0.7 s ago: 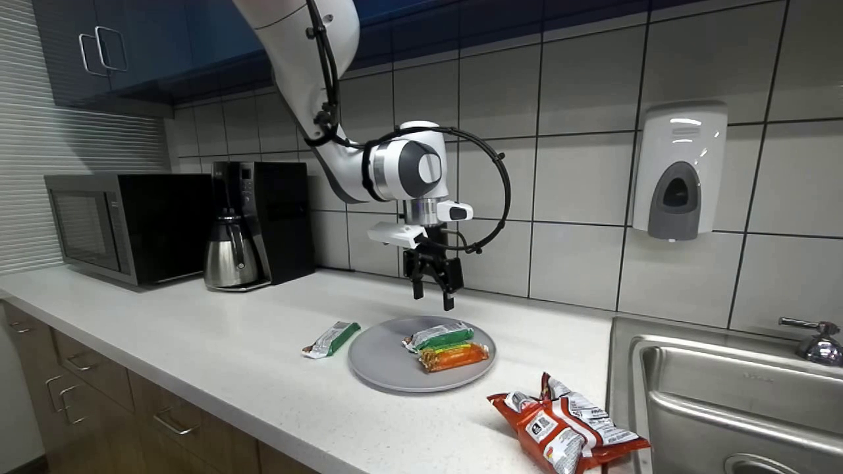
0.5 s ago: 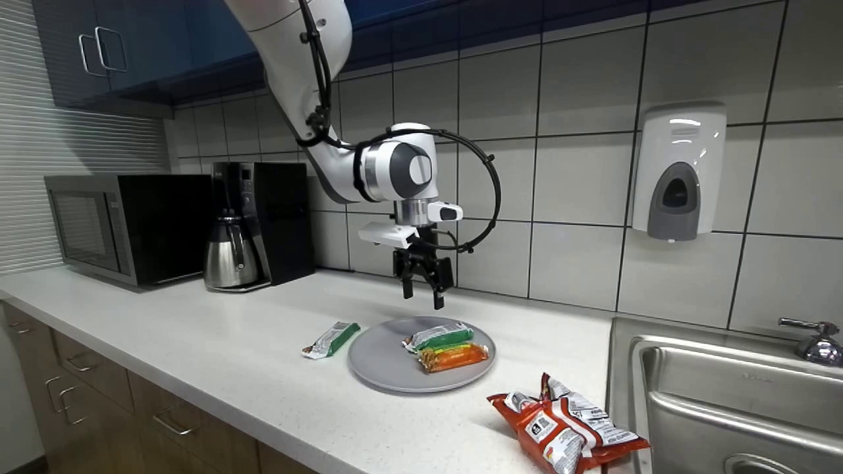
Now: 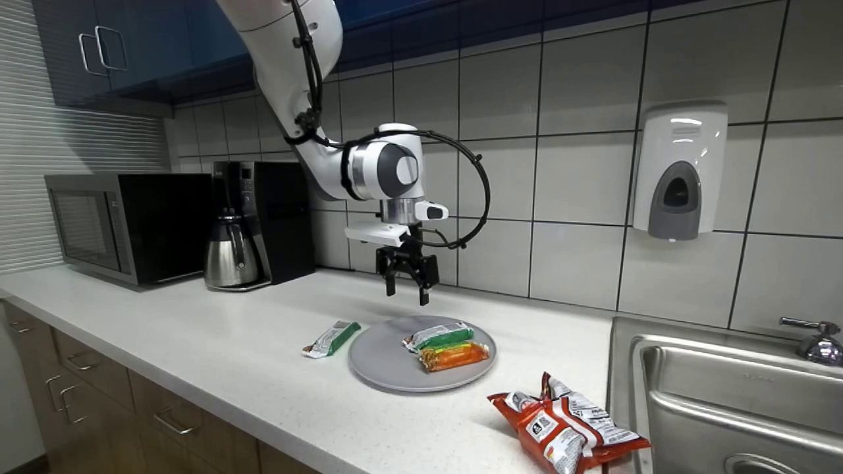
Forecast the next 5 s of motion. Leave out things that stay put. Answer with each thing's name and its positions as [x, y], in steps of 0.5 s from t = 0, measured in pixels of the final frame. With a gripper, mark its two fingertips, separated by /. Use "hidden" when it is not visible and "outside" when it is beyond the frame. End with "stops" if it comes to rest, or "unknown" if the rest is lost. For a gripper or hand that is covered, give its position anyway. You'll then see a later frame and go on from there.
gripper: [424, 305]/[392, 297] [405, 301]/[370, 295] [388, 304]/[350, 299] [380, 306]/[341, 305] [369, 308]/[331, 306] [372, 321]/[336, 317] [374, 326]/[339, 322] [368, 317]/[333, 314] [363, 322]/[328, 319] [362, 328]/[327, 324] [359, 331]/[326, 327]

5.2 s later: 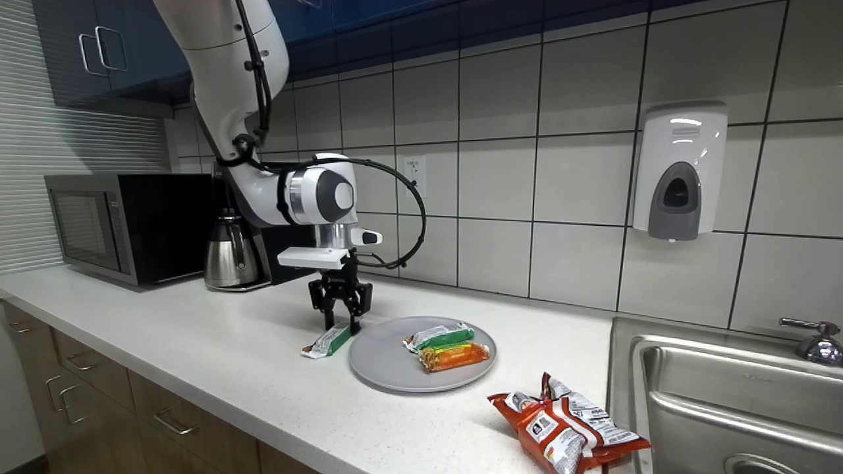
green and white snack bar: [329, 340] [330, 331] [333, 316] [355, 311] [376, 308] [386, 320] [384, 333] [386, 341] stops
gripper: [355, 331]/[330, 329] [354, 322]/[337, 320] [358, 306]/[342, 304] [375, 299]/[360, 297] [402, 298]/[389, 296] [416, 310]/[404, 308] [415, 323]/[402, 320] [421, 320]/[396, 313] [418, 305]/[394, 299] [405, 291]/[378, 286] [396, 285]/[365, 281]

